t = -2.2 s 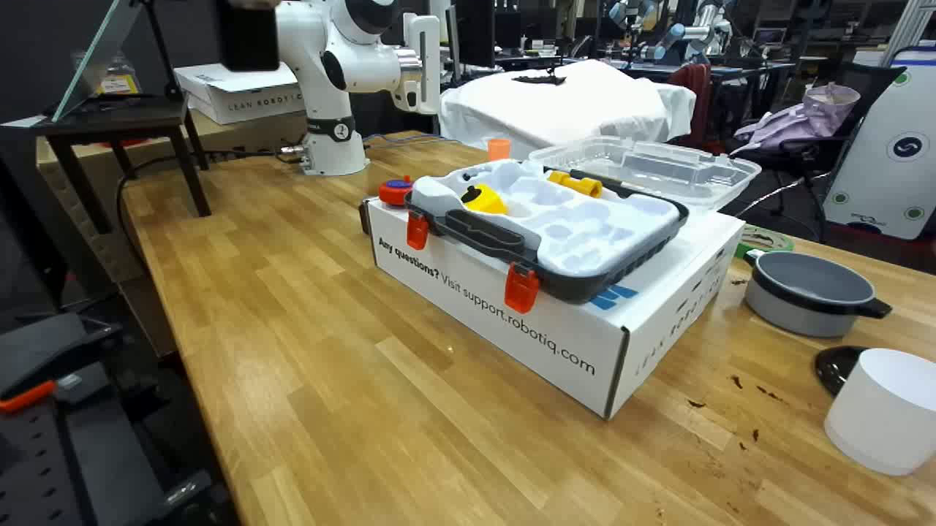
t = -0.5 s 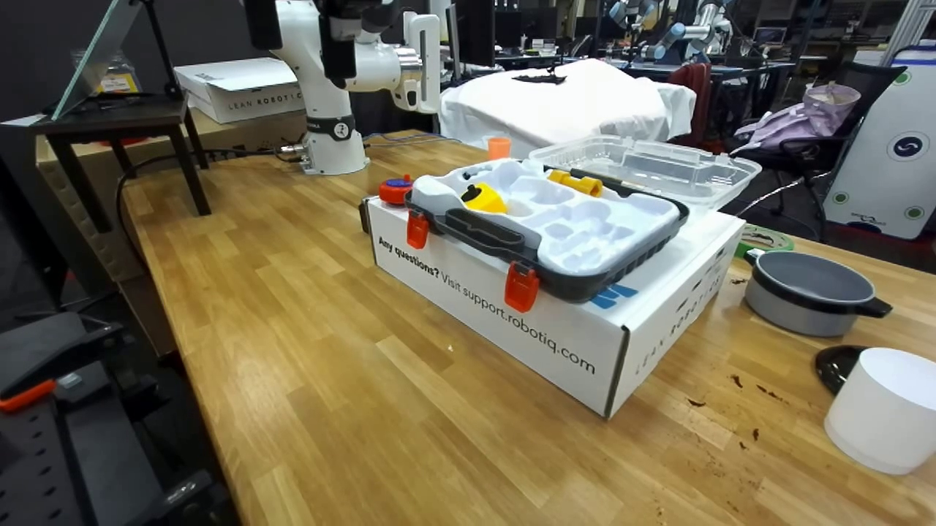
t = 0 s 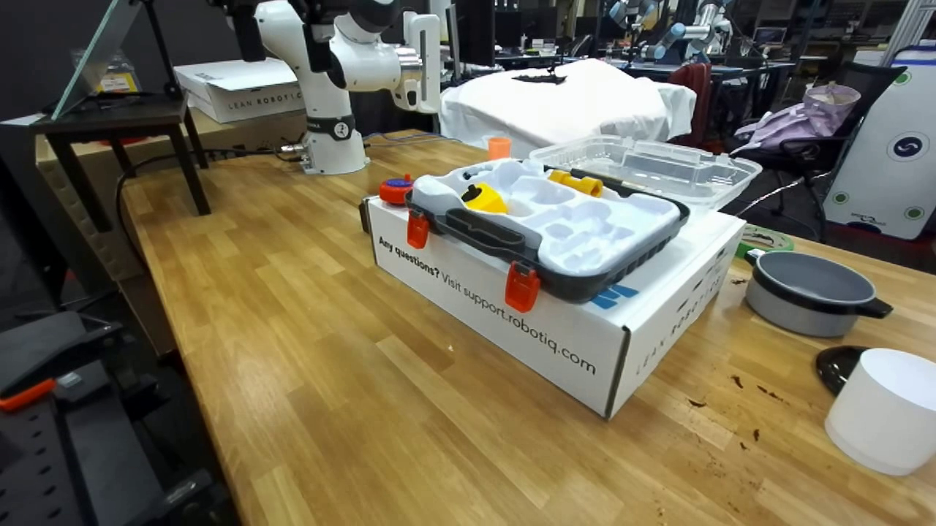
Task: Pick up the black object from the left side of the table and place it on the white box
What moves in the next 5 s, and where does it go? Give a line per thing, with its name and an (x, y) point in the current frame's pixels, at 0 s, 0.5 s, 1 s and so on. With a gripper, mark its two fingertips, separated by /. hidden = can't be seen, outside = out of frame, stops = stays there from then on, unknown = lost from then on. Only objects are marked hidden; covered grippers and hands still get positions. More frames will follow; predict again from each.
gripper: (322, 70)/(259, 63) (323, 72)/(261, 65) (324, 69)/(262, 62) (331, 44)/(274, 49) (347, 72)/(296, 77) (347, 72)/(297, 76) (343, 76)/(298, 78) (356, 117)/(319, 117) (357, 121)/(321, 120) (364, 125)/(328, 124) (368, 160)/(334, 153)

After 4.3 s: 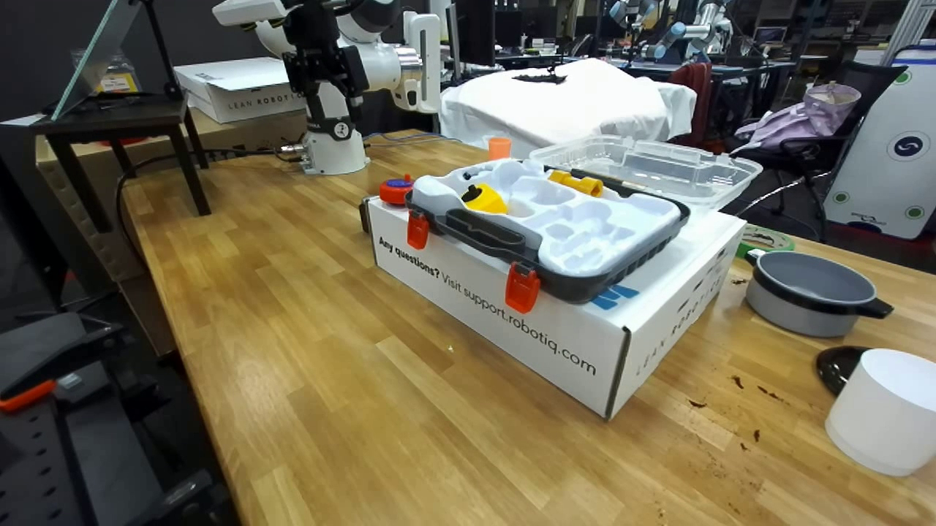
gripper: (358, 121)/(322, 120) (368, 144)/(333, 139) (373, 169)/(338, 161) (379, 184)/(345, 177) (379, 193)/(344, 187) (380, 205)/(347, 197) (382, 212)/(350, 203) (387, 214)/(357, 204) (383, 216)/(357, 206) (376, 218)/(364, 213) (378, 212)/(365, 208)

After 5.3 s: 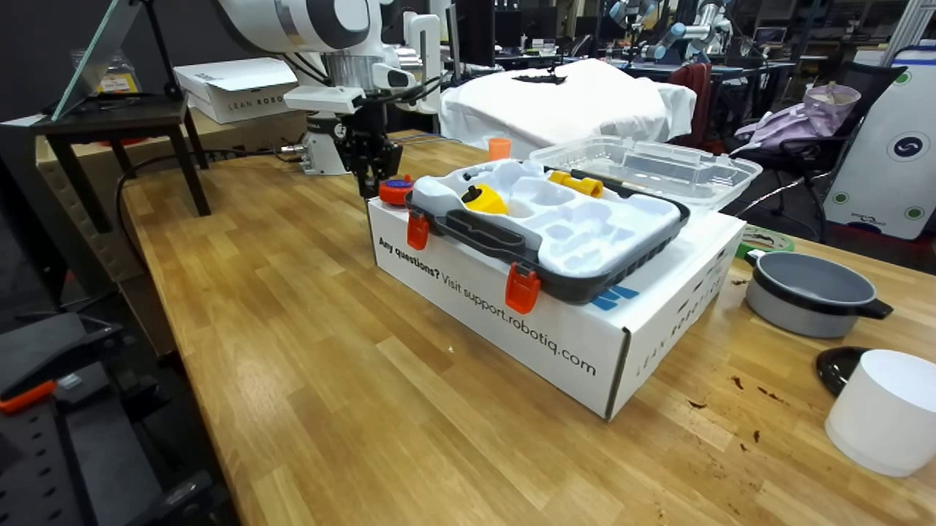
small black block: (370, 183) (369, 177) (368, 171) (359, 169) (352, 169) (355, 167) (371, 157) (381, 161) (382, 161) (403, 156) (433, 149)
gripper: (382, 198)/(367, 195) (379, 172)/(360, 171) (378, 166)/(358, 166) (368, 168)/(347, 168) (367, 165)/(346, 165) (367, 166)/(345, 166) (387, 152)/(366, 153) (394, 159)/(375, 160) (394, 159)/(375, 159) (411, 156)/(393, 157) (446, 145)/(428, 147)

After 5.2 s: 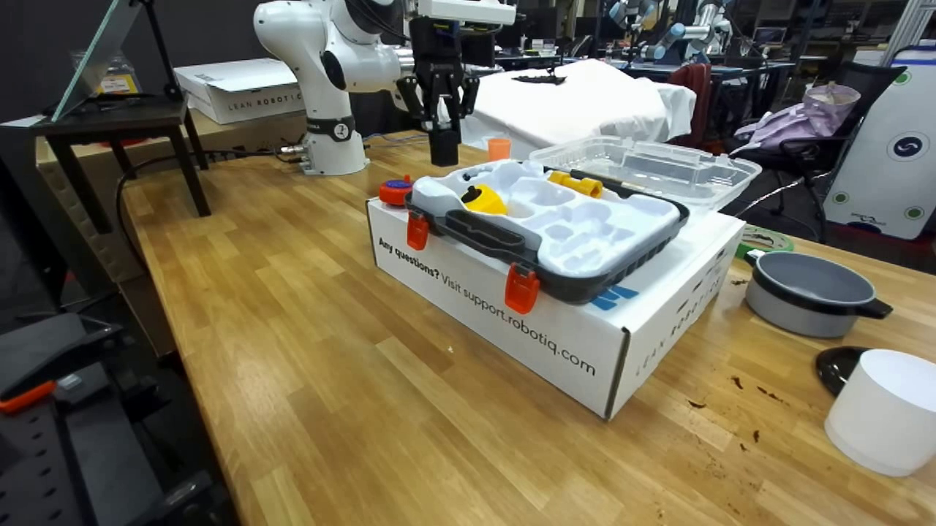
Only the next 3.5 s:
small black block: (443, 146) (453, 152) (463, 157) (469, 161) stops
gripper: (457, 144)/(438, 146) (475, 160)/(456, 162) (483, 163)/(464, 164) (491, 172)/(452, 173) (495, 167)/(451, 168) stops

